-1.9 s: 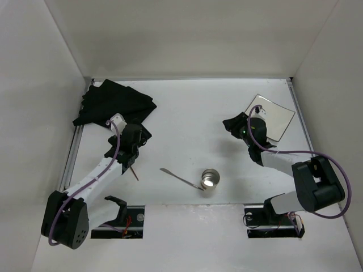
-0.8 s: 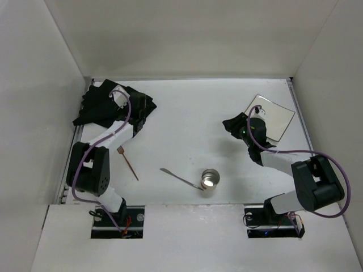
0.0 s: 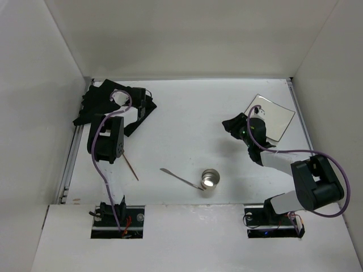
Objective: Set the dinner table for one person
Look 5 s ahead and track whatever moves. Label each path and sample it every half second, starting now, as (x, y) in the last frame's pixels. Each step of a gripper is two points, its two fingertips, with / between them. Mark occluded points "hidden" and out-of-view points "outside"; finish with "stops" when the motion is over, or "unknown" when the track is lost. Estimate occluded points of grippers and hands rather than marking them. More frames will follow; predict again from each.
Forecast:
black cloth placemat: (117, 107) (133, 104) (154, 107) (168, 109) (168, 109) (168, 109) (169, 110) (174, 113) (188, 117) (185, 123) (185, 123)
left gripper: (141, 100)/(143, 103) (157, 100)/(159, 103) (159, 112)/(165, 120) (148, 122)/(160, 135) (132, 123)/(148, 136) (132, 121)/(147, 132) (135, 123)/(145, 131) (141, 130)/(144, 134) (141, 138)/(143, 141) (138, 146)/(140, 150) (146, 141)/(149, 146)
right gripper: (222, 122)/(227, 131) (222, 122)/(226, 131) (216, 121)/(221, 130) (206, 112)/(208, 122) (195, 99)/(191, 111) (190, 100)/(188, 110) (189, 105)/(188, 111) (202, 116)/(202, 120) (228, 143)/(227, 146) (229, 145)/(228, 148) (227, 146)/(225, 149)

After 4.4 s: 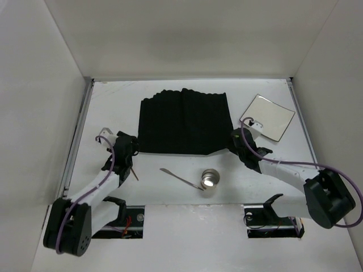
left gripper: (136, 147)/(138, 150) (145, 142)/(148, 146) (153, 137)/(158, 143) (164, 126)/(170, 133) (181, 112)/(186, 118) (189, 103)/(194, 108) (175, 120)/(179, 125) (156, 137)/(160, 143) (156, 143)/(160, 149) (164, 144)/(168, 151) (171, 144)/(175, 151)
right gripper: (230, 144)/(228, 148) (228, 145)/(226, 149) (225, 146)/(224, 150) (223, 146)/(221, 150) (224, 150)/(222, 153) (225, 152)/(224, 155) (228, 149)/(226, 153) (226, 149)/(224, 152) (242, 134)/(241, 141) (261, 135)/(262, 142) (274, 139)/(276, 145)

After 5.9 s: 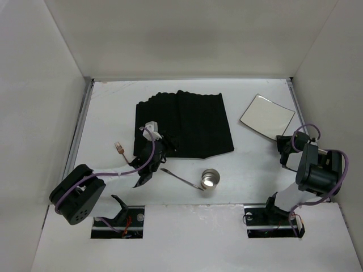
square white plate: (268, 117) (267, 115) (264, 119) (263, 117) (264, 116) (249, 108) (207, 104) (177, 118) (180, 120) (179, 124) (178, 125)
left gripper: (173, 143)/(177, 150) (172, 143)/(176, 150) (172, 143)/(176, 150) (172, 144)/(175, 151) (171, 144)/(174, 151) (168, 142)/(171, 149) (159, 137)/(162, 145) (153, 135)/(155, 144) (152, 137)/(154, 146) (153, 139)/(155, 147) (157, 140)/(159, 148)
right gripper: (277, 135)/(277, 141) (276, 133)/(277, 138) (271, 135)/(272, 140) (269, 133)/(270, 139) (272, 132)/(273, 137) (262, 123)/(263, 128) (225, 117)/(227, 121) (197, 126)/(200, 130) (198, 130)/(200, 134) (197, 133)/(200, 138) (204, 134)/(208, 140)

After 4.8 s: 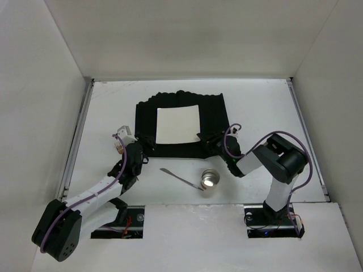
metal cup: (210, 179) (210, 179) (210, 179) (210, 179) (209, 179) (209, 172) (214, 146) (211, 124) (210, 104) (212, 104) (215, 104)
left gripper: (154, 139)/(155, 147) (161, 140)/(162, 149) (165, 140)/(166, 149) (167, 139)/(168, 150) (168, 139)/(168, 149) (168, 139)/(168, 149) (168, 139)/(168, 149) (168, 140)/(169, 149) (169, 141)/(169, 150) (175, 142)/(175, 151) (175, 143)/(175, 151)
right gripper: (197, 134)/(200, 139) (210, 138)/(214, 146) (214, 159)/(216, 167) (215, 171)/(217, 179) (216, 172)/(217, 176) (218, 167)/(219, 171) (224, 142)/(225, 146) (222, 121)/(223, 125) (221, 102)/(222, 105) (222, 101)/(223, 105) (223, 99)/(225, 103)

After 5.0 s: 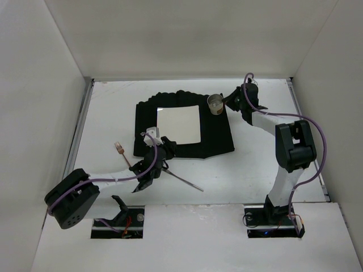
left gripper: (175, 143)/(175, 151) (179, 143)/(179, 152) (180, 147)/(181, 155) (189, 161)/(191, 170) (191, 169)/(188, 180) (187, 174)/(181, 184) (184, 178)/(181, 181) (183, 178)/(180, 181) (179, 179)/(176, 182) (178, 180)/(174, 181) (186, 174)/(182, 174)
right gripper: (223, 99)/(225, 103) (225, 100)/(227, 105) (226, 103)/(230, 109) (233, 114)/(238, 122) (233, 121)/(237, 130) (233, 122)/(237, 131) (233, 123)/(237, 131) (233, 124)/(237, 132) (234, 122)/(238, 131) stops

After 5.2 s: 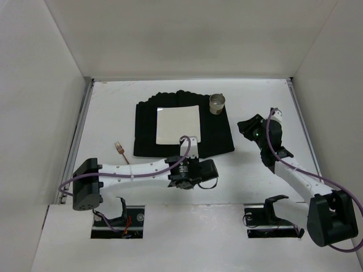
silver table knife: (192, 166) (216, 138) (221, 143) (222, 143) (221, 143) (214, 137) (204, 123) (207, 125) stops
left gripper: (194, 167)/(190, 167) (218, 138)/(214, 138) (223, 140)/(219, 140) (223, 143)/(220, 143) (222, 143)/(219, 143) (216, 136)/(213, 136) (206, 123)/(202, 123) (209, 125)/(204, 125) (203, 127)/(196, 127) (169, 140)/(161, 141) (135, 155)/(126, 159)

